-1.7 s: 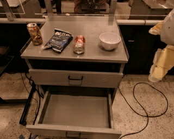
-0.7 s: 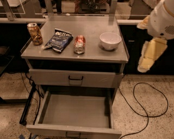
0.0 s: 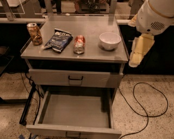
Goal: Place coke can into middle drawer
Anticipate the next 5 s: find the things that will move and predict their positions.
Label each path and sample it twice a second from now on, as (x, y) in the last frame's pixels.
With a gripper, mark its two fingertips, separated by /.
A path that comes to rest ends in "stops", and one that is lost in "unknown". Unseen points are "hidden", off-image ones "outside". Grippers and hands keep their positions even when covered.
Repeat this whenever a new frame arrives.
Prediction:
robot gripper: (133, 65)/(129, 24) (119, 61)/(117, 24) (111, 57)/(109, 22) (105, 53)/(104, 21) (99, 49)/(98, 20) (92, 48)/(92, 20) (85, 45)/(86, 19) (82, 44)/(83, 20) (80, 45)/(82, 21) (80, 46)/(83, 23) (79, 47)/(82, 25)

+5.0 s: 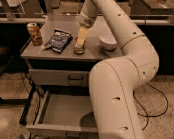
red coke can: (79, 45) (79, 45) (80, 43) (80, 42) (80, 41) (81, 39) (82, 38) (83, 37) (83, 40) (83, 44) (83, 49)
robot gripper: (79, 47)/(82, 25) (77, 49)/(81, 28) (77, 49)/(80, 33) (77, 48)/(80, 36) (77, 47)/(80, 35) (78, 46)/(81, 34) (80, 46)/(82, 33) (81, 45)/(82, 32) (81, 48)/(82, 35) (81, 53)/(82, 39) (80, 57)/(82, 43)

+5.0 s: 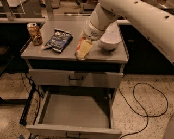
red coke can: (83, 49) (82, 59) (82, 69) (82, 80) (82, 90) (82, 101) (82, 109) (82, 110) (83, 112) (85, 114) (83, 114)
robot gripper: (80, 57)/(82, 43) (79, 68)/(81, 53) (78, 78)/(80, 64) (78, 88)/(81, 74) (78, 97)/(81, 85) (78, 106)/(81, 95) (77, 113)/(80, 104) (78, 114)/(80, 105) (78, 115)/(81, 108) (78, 116)/(82, 109) (76, 117)/(80, 110)

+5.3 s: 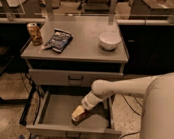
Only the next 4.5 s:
red coke can: (80, 115) (79, 115) (78, 116) (78, 116) (78, 117) (77, 118) (77, 119) (77, 119) (74, 120) (72, 121)
robot gripper: (73, 117)/(78, 110) (72, 116)/(76, 111) (71, 116)/(76, 112) (71, 116)/(76, 112) (70, 117)/(75, 113) (69, 118)/(74, 114) (69, 118)/(74, 114) (69, 118)/(74, 114) (68, 119)/(75, 112) (66, 120)/(76, 109)

